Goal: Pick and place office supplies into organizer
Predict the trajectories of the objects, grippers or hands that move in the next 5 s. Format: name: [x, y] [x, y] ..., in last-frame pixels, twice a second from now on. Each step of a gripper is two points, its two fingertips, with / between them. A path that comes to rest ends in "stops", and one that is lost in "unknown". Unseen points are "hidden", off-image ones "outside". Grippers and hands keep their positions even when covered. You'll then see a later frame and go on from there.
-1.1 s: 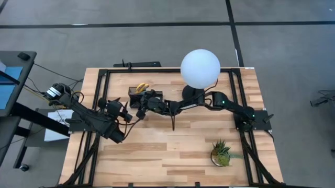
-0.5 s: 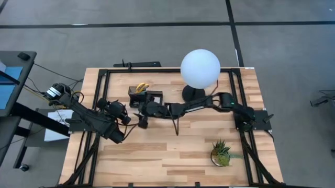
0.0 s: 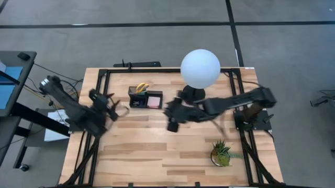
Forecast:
robot's left gripper: [116, 94]/[121, 100] [118, 99]/[122, 105] [125, 102]/[128, 109] [124, 95]/[127, 101] [127, 100]/[129, 107] [129, 102]/[131, 110] stops
robot's right gripper: [161, 112]/[163, 104] [187, 119]/[189, 111] [198, 115]/[199, 108] [205, 110]/[206, 103] stops

